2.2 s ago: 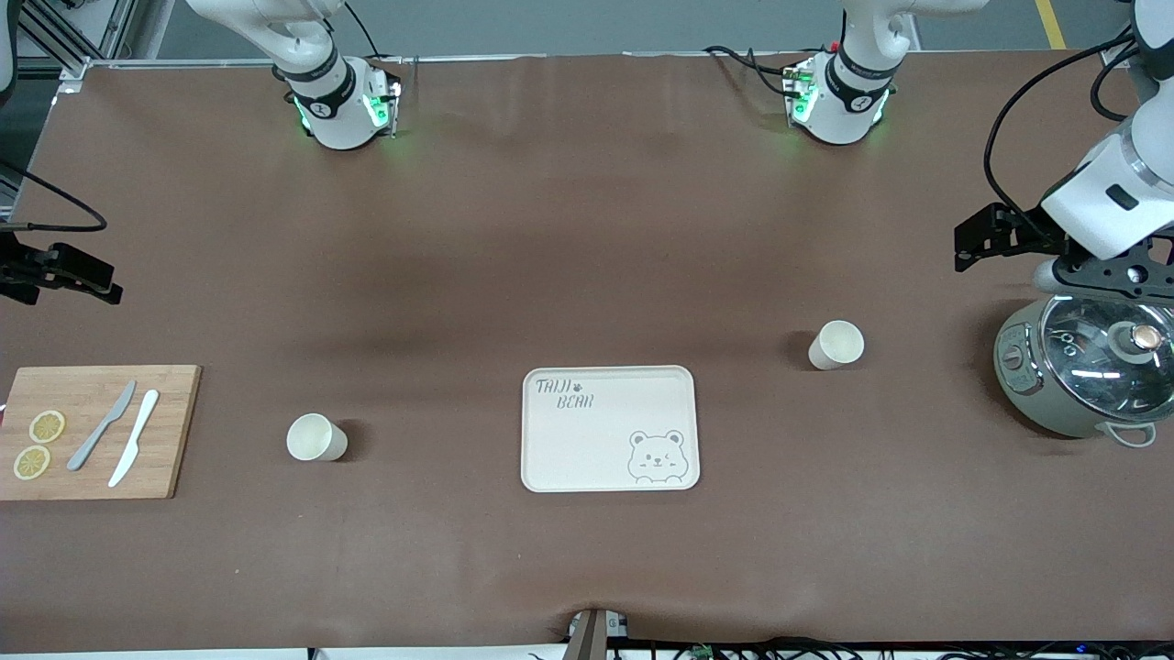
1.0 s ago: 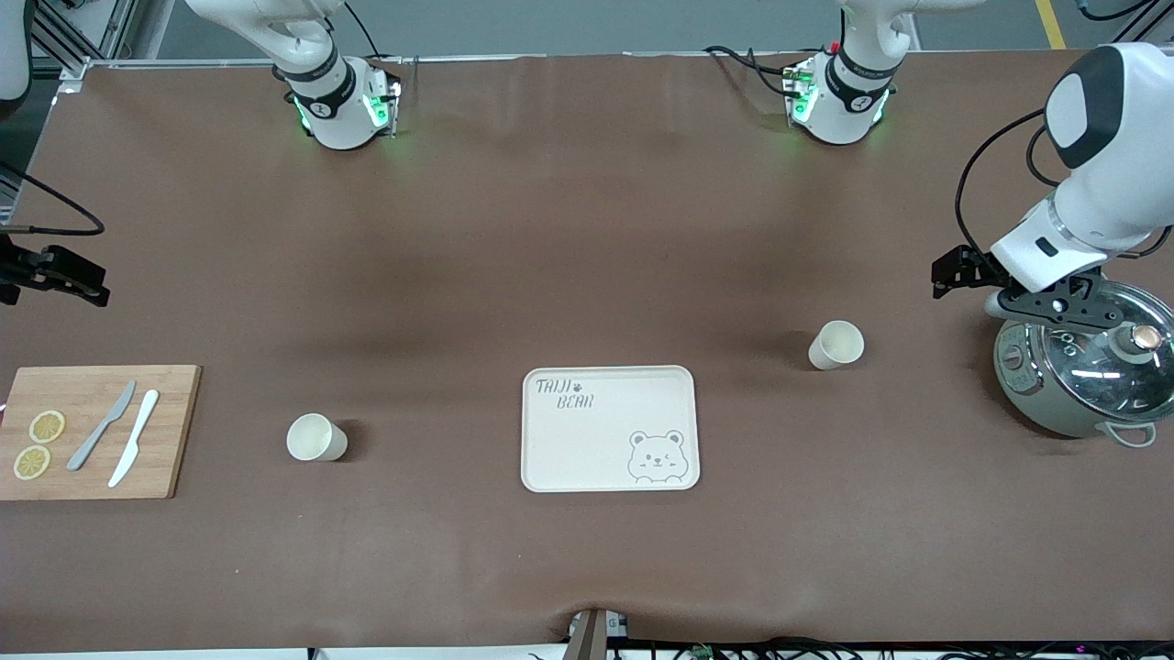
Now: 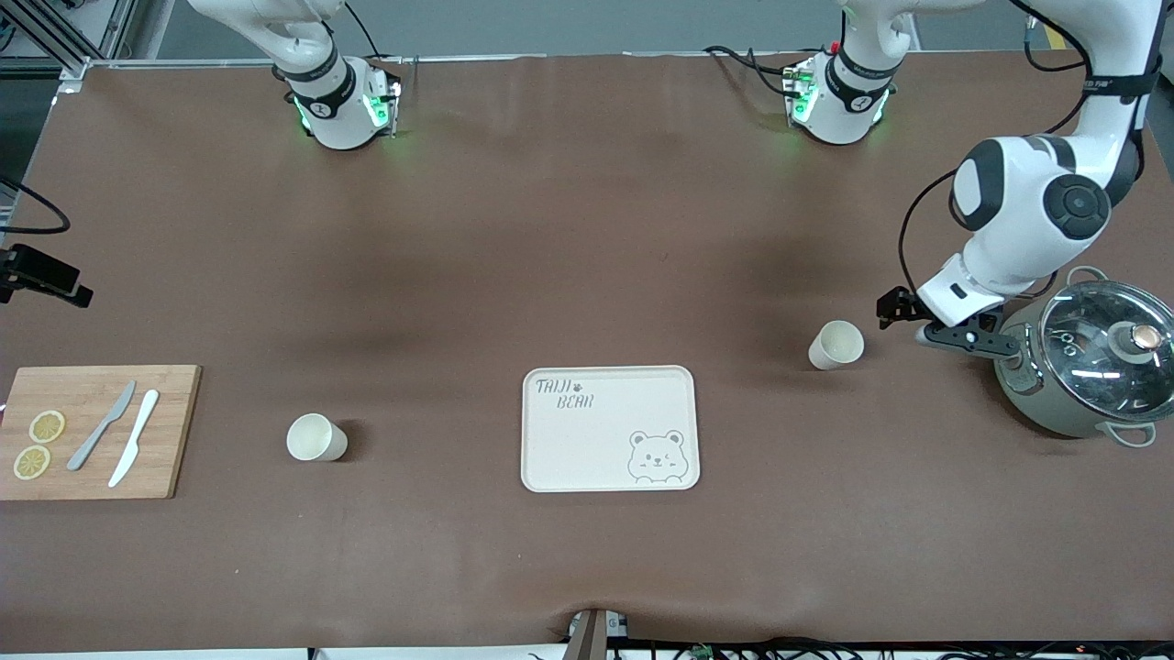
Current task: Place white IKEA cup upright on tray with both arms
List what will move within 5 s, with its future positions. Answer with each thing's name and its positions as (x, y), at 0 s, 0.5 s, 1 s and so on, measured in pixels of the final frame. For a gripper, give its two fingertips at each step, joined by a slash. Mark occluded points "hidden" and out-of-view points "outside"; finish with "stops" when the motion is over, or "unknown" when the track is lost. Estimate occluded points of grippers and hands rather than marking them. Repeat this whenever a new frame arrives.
white cup: (836, 345) (836, 345) (836, 345) (836, 345) (838, 345) (836, 351) (806, 362) (757, 371) (708, 380) (671, 388) (668, 391)
robot's left gripper: (884, 325)/(938, 335) (850, 342)/(902, 350) (828, 348)/(877, 355) (828, 344)/(876, 350) (851, 349)/(881, 351) (858, 354)/(863, 354) (823, 365)/(828, 365) (759, 377)/(763, 377) (713, 387)/(718, 386) (684, 387)/(688, 385) (682, 391)/(686, 389)
robot's right gripper: (14, 297)/(87, 300) (13, 296)/(87, 300) (13, 296)/(86, 300) (12, 296)/(86, 300) (12, 296)/(85, 300) (17, 296)/(89, 300) (84, 342)/(152, 342) (171, 400)/(232, 397) (216, 407)/(273, 402) (243, 419)/(297, 414) (248, 433)/(301, 427)

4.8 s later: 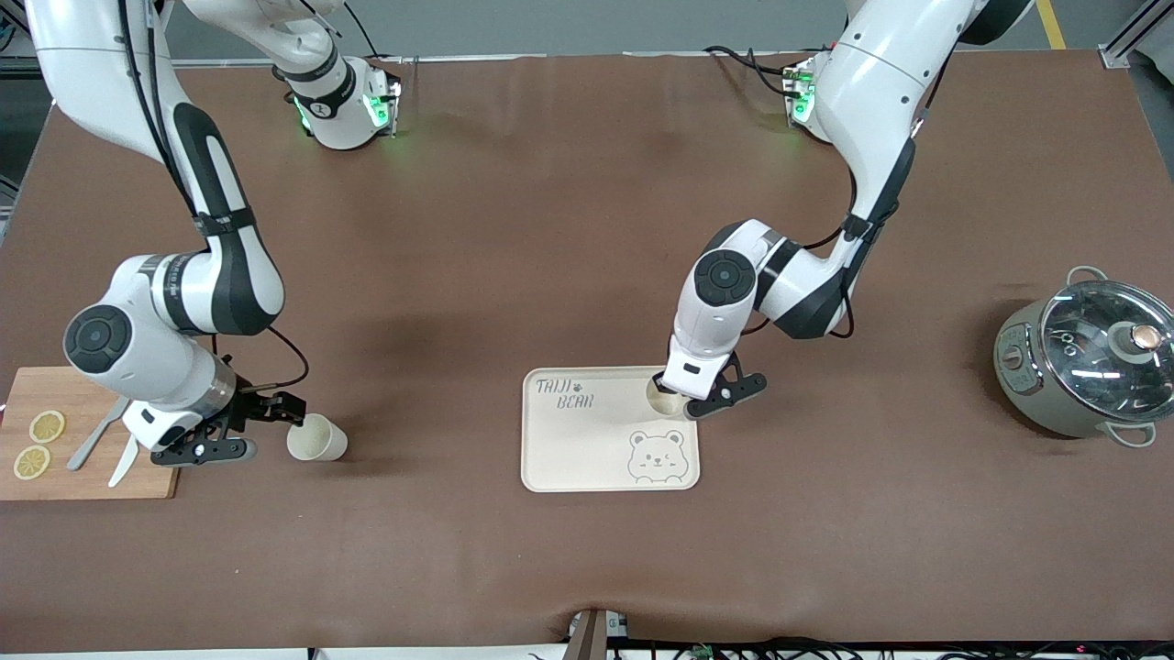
white cup: (315, 438) (315, 438) (316, 438) (317, 438) (319, 438) (319, 438) (319, 437) (321, 433) (393, 428) (461, 429) (527, 431)
robot's left gripper: (682, 390)/(686, 388) (682, 391)/(686, 389) (679, 390)/(683, 388) (673, 394)/(693, 386) (659, 405)/(706, 384) (697, 403)/(748, 377) (857, 381)/(923, 364) (943, 360)/(1012, 348) (962, 288)/(1039, 290) (957, 243)/(1036, 248) (951, 248)/(1028, 256)
robot's right gripper: (244, 426)/(298, 420) (250, 438)/(303, 433) (258, 444)/(309, 438) (264, 445)/(316, 439) (270, 445)/(320, 439) (299, 446)/(313, 444) (305, 446)/(307, 446) (305, 436)/(307, 435) (377, 425)/(379, 425) (450, 426)/(452, 427) (521, 427)/(523, 428)

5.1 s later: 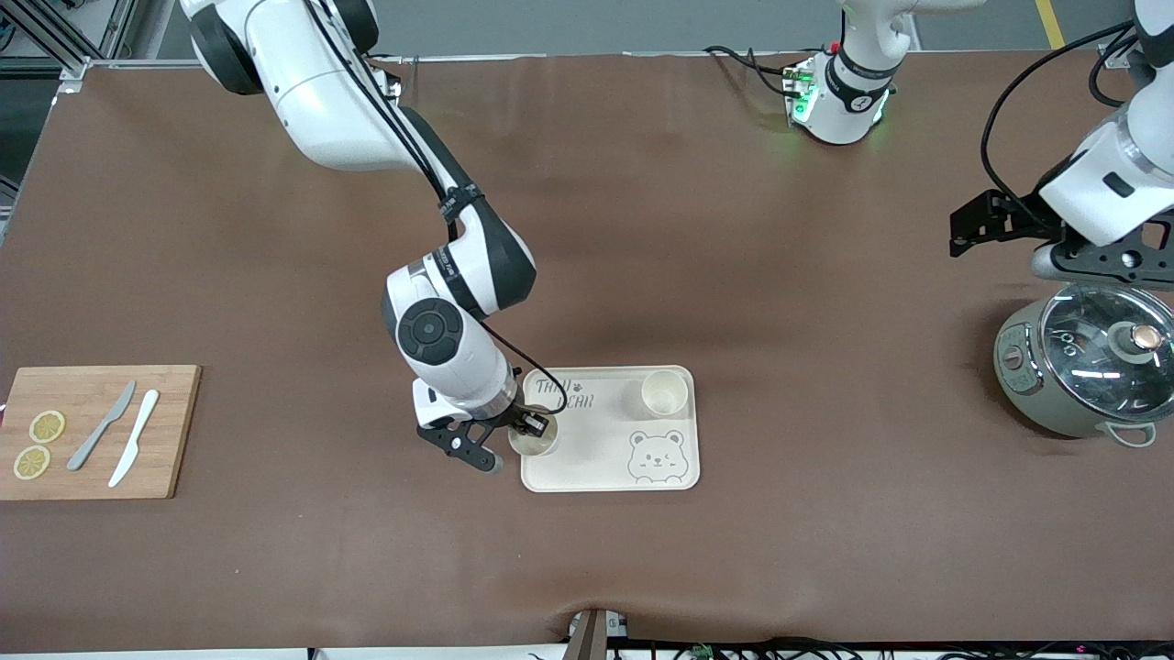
white cup: (534, 431) (559, 426) (567, 427) stops
robot's left gripper: (954, 251)/(1032, 259) (973, 265)/(1053, 272) (979, 269)/(1059, 276) (978, 274)/(1057, 280) (987, 280)/(1066, 286) (981, 283)/(1059, 288) (981, 282)/(1061, 289) (988, 282)/(1068, 289) stops
robot's right gripper: (523, 426)/(525, 427) (547, 420)/(550, 421) (552, 423)/(554, 424) (556, 426)/(558, 427) (544, 423)/(568, 433) (520, 409)/(568, 428) (398, 295)/(460, 314) (174, 226)/(244, 236) (62, 249)/(132, 257) (72, 258)/(144, 264) (59, 264)/(133, 268)

